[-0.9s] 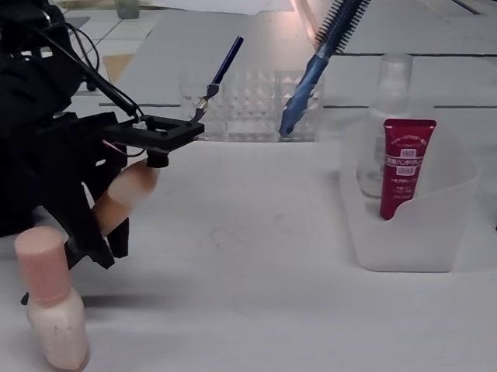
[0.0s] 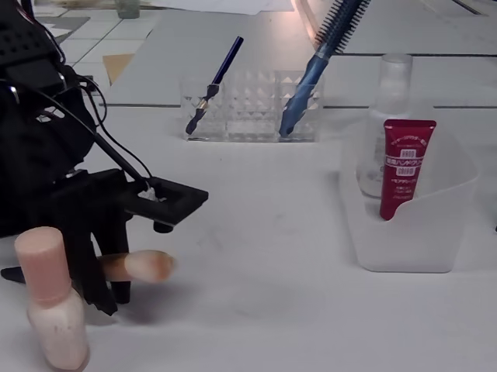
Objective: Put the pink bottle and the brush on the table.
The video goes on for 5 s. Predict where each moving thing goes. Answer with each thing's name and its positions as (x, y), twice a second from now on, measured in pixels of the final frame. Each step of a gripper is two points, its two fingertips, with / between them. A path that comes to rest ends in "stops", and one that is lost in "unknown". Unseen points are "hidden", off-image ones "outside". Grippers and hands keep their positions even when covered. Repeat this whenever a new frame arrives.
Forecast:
makeup brush with navy and gold handle: (91, 269) (102, 269) (113, 268) (119, 275) (123, 287) (127, 298) (129, 298) (131, 289) (134, 281) stops
gripper: (115, 312)/(119, 308) (153, 313)/(158, 309) (148, 308)/(151, 304) (150, 312)/(152, 309) (156, 320)/(162, 312) (159, 320)/(176, 296) (154, 301)/(179, 268) (163, 269)/(194, 236) (210, 199)/(277, 154) (288, 93)/(334, 29) (260, 80)/(263, 74)

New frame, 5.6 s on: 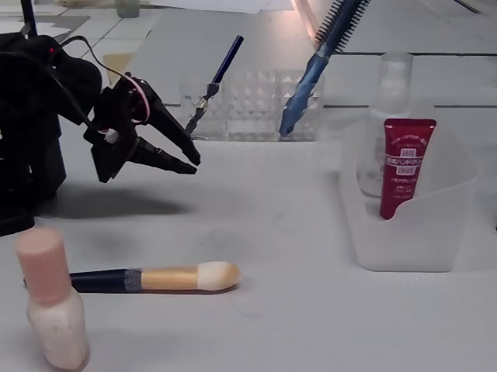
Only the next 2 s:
gripper: (196, 171)/(196, 171) (183, 184)/(183, 184) stops

